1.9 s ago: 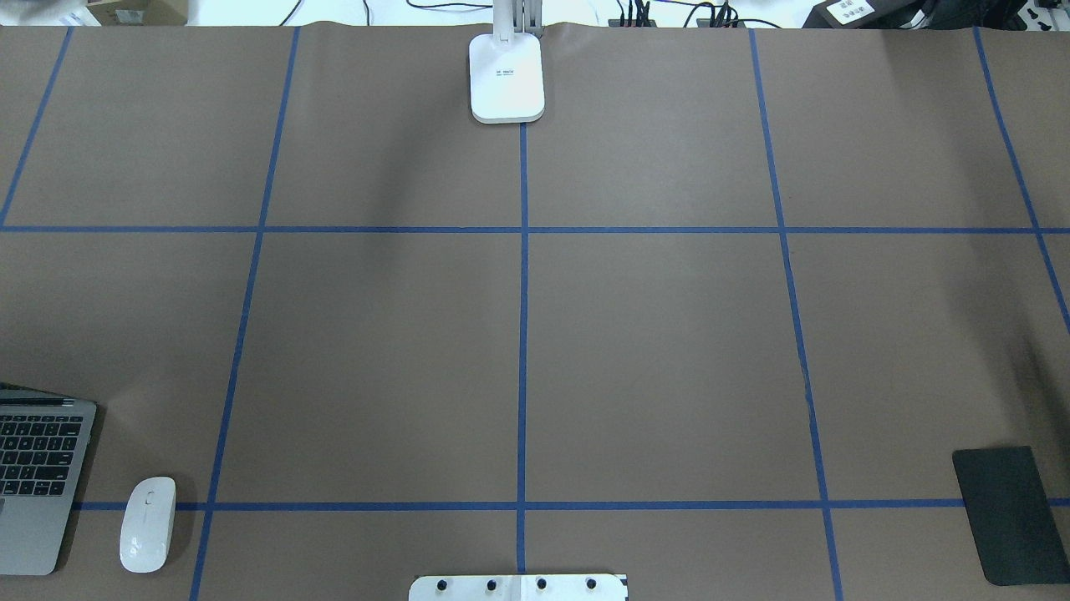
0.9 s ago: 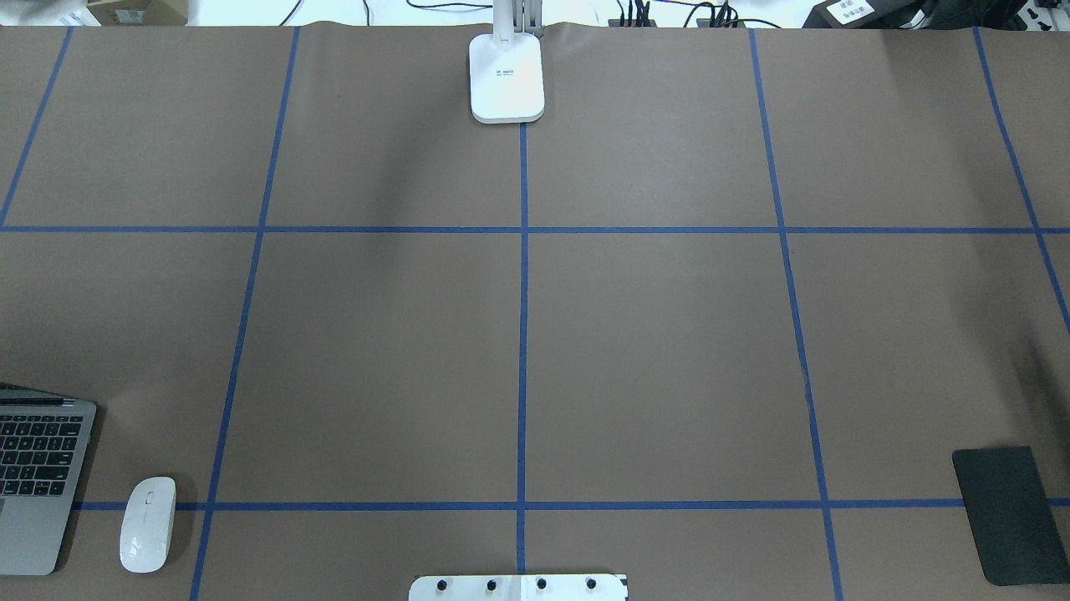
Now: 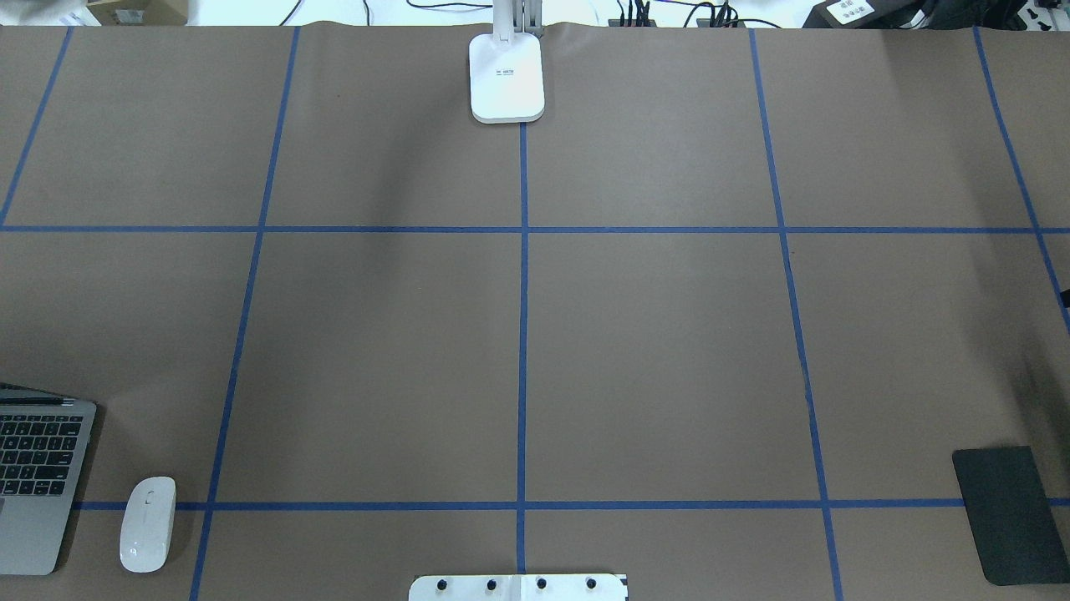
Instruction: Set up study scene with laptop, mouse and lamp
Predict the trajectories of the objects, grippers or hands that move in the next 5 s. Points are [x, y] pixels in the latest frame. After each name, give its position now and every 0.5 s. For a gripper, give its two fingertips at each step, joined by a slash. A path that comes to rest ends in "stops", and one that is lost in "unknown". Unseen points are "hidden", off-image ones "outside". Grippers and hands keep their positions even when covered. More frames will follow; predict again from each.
robot's right gripper: outside [1055, 306]/outside [1059, 312]/outside [1064, 319]/outside [1068, 326]/outside outside outside outside stops

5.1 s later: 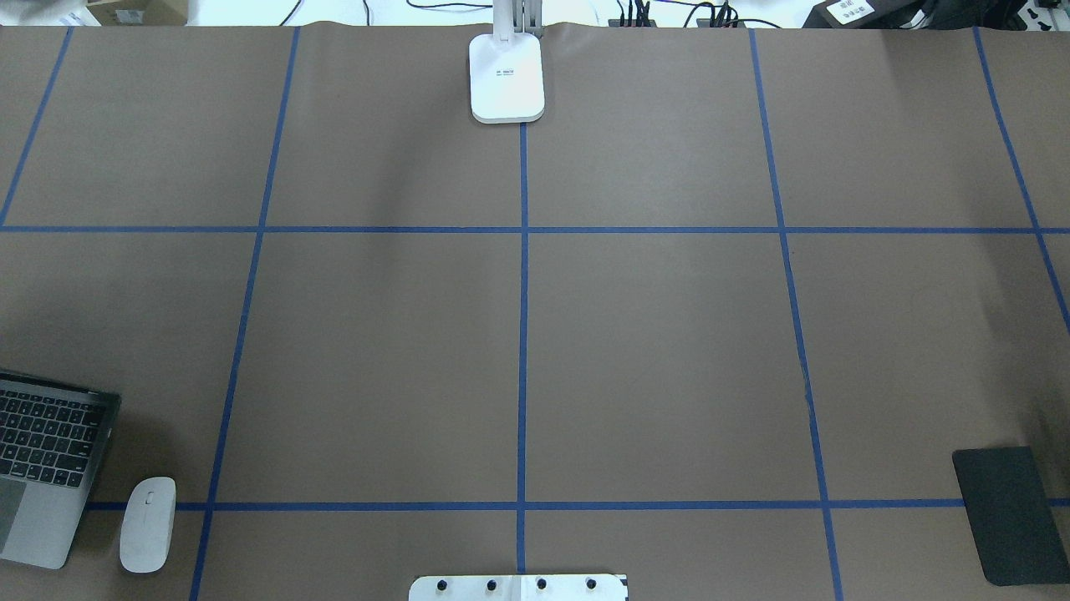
gray laptop: [37, 466] [70, 388] [110, 314] [200, 269] [295, 237] [392, 238] [459, 217] [478, 191] [495, 184] [493, 171] [493, 168]
robot's left gripper: outside outside outside [80, 126]/[81, 122] [247, 125]/[249, 122] [383, 143]/[384, 139] [458, 121]/[458, 117] [487, 95]/[487, 91] [502, 103]/[502, 100] [495, 97]/[495, 94] [494, 95]/[495, 91]

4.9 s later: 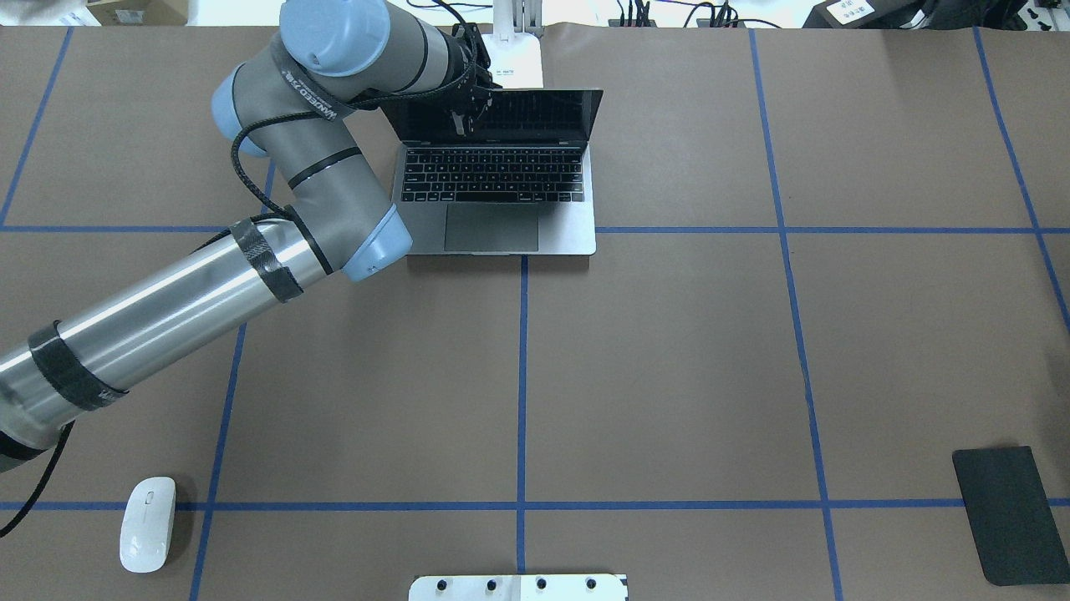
robot's left gripper: [494, 96]/[494, 92] [495, 104]/[499, 65] [451, 128]/[463, 55] [349, 145]/[379, 76] [312, 153]/[351, 92] [316, 154]/[356, 92] [313, 154]/[354, 93] [308, 154]/[350, 94] [308, 154]/[350, 94] [306, 152]/[348, 92] [301, 148]/[343, 87]
robot's right gripper: outside outside outside outside outside outside [1043, 467]/outside [1008, 462]/[1056, 470] [1002, 468]/[1050, 476] [1002, 471]/[1048, 478] [1005, 476]/[1044, 482]

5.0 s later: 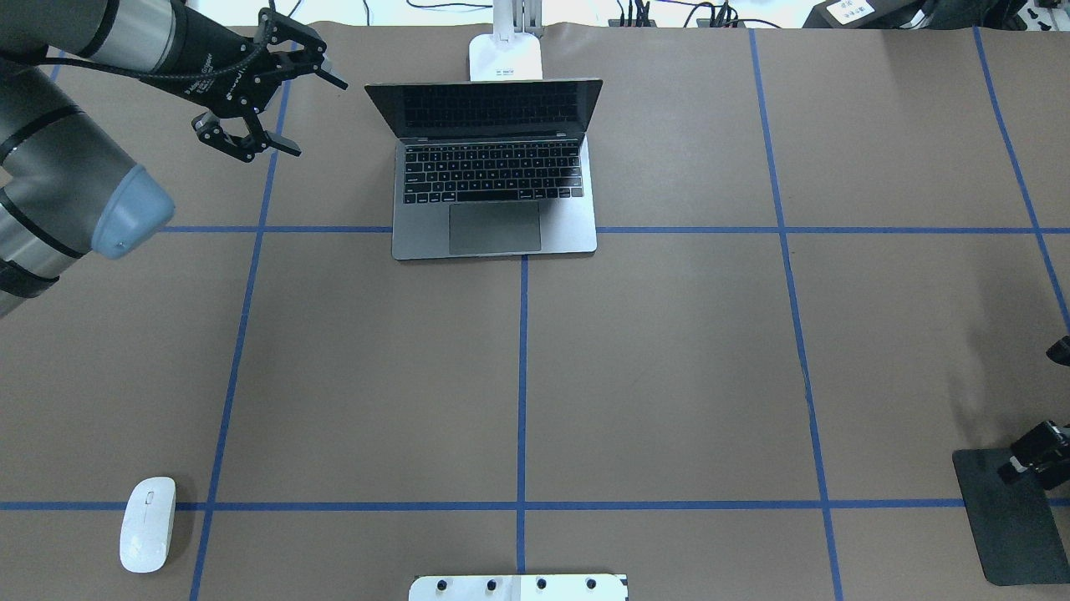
black mouse pad: [1011, 516] [1001, 509] [990, 502] [979, 495] [967, 446] [929, 385] [889, 324] [849, 263] [821, 243] [792, 224] [765, 206]
robot's left gripper: [301, 148]/[343, 87] [299, 146]/[341, 86] [299, 146]/[341, 85] [265, 124]/[309, 64] [167, 80]/[215, 27] [85, 108]/[138, 73] [61, 194]/[119, 177] [97, 266]/[157, 254] [105, 331]/[168, 322] [122, 391]/[186, 384] [136, 438]/[202, 435]
robot's right gripper: [1006, 476]/[1044, 482] [1010, 481]/[1037, 485] [1021, 482]/[1023, 482] [1003, 461]/[1004, 461] [992, 413]/[993, 413] [971, 342]/[972, 342] [936, 273]/[937, 273] [873, 226]/[874, 226] [822, 201]/[823, 201] [800, 182]/[802, 182] [783, 165]/[784, 165]

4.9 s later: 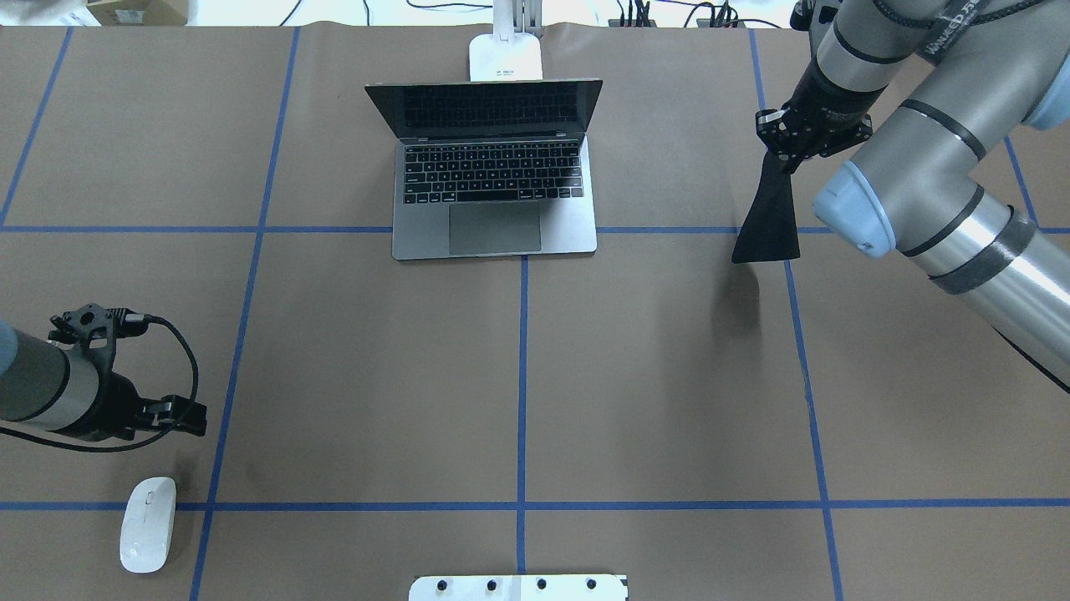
white computer mouse: [147, 524] [147, 524] [147, 524] [147, 524] [147, 524] [147, 524] [147, 524] [146, 525] [145, 526] [153, 527] [186, 512]
black mouse pad: [771, 210] [746, 191] [717, 171] [685, 152] [670, 175] [657, 195] stops
robot's left gripper: [137, 428]/[203, 424] [119, 463]/[186, 463] [98, 480]/[166, 482] [90, 485]/[157, 488] [92, 486]/[159, 488] [92, 487]/[159, 489] [108, 511]/[176, 511] [110, 520]/[178, 521] [119, 519]/[175, 521] [135, 521]/[178, 523] [169, 508]/[210, 509]
robot's right gripper: [788, 170]/[789, 170] [768, 151]/[769, 151] [733, 124]/[734, 124] [703, 105]/[704, 105] [690, 108]/[703, 109] [666, 103]/[728, 108] [678, 120]/[744, 124] [684, 127]/[750, 130] [684, 128]/[750, 130] [747, 117]/[813, 117] [897, 136]/[963, 128]

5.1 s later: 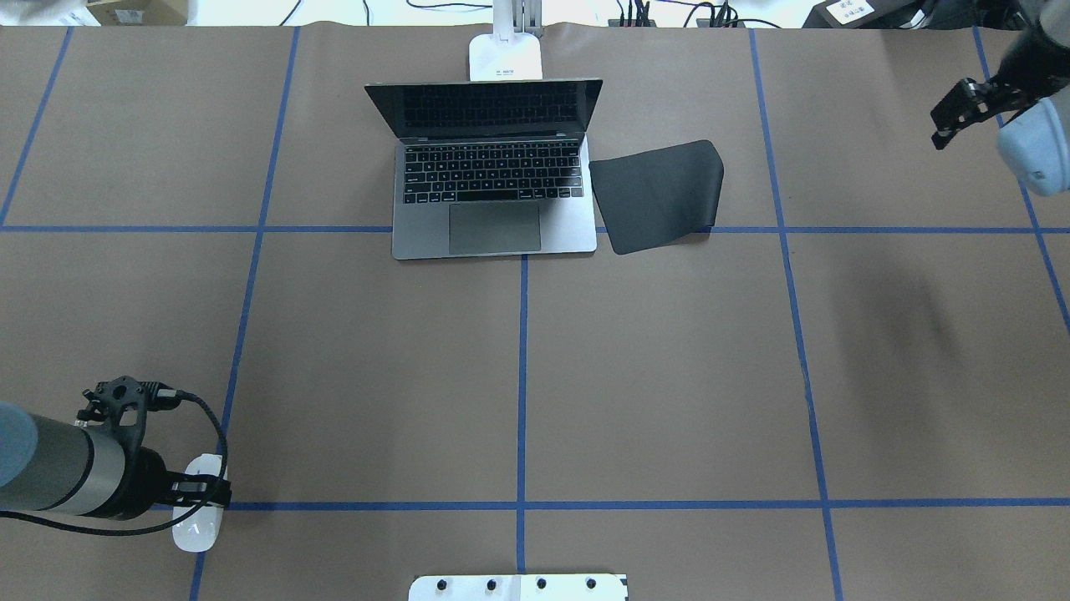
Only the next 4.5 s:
white computer mouse: [201, 502] [282, 446] [364, 390] [442, 328] [508, 277] [569, 229] [608, 214] [637, 207] [639, 204] [627, 209]
robot's left gripper: [187, 497]/[229, 498] [266, 442]/[308, 440] [347, 389]/[392, 385] [422, 325]/[467, 320] [488, 275]/[532, 269] [546, 228]/[588, 220] [593, 185]/[635, 173] [613, 174]/[654, 160] [610, 170]/[671, 150] [584, 183]/[645, 165]
robot's right gripper: [940, 146]/[1006, 136] outside outside outside outside outside outside outside outside outside

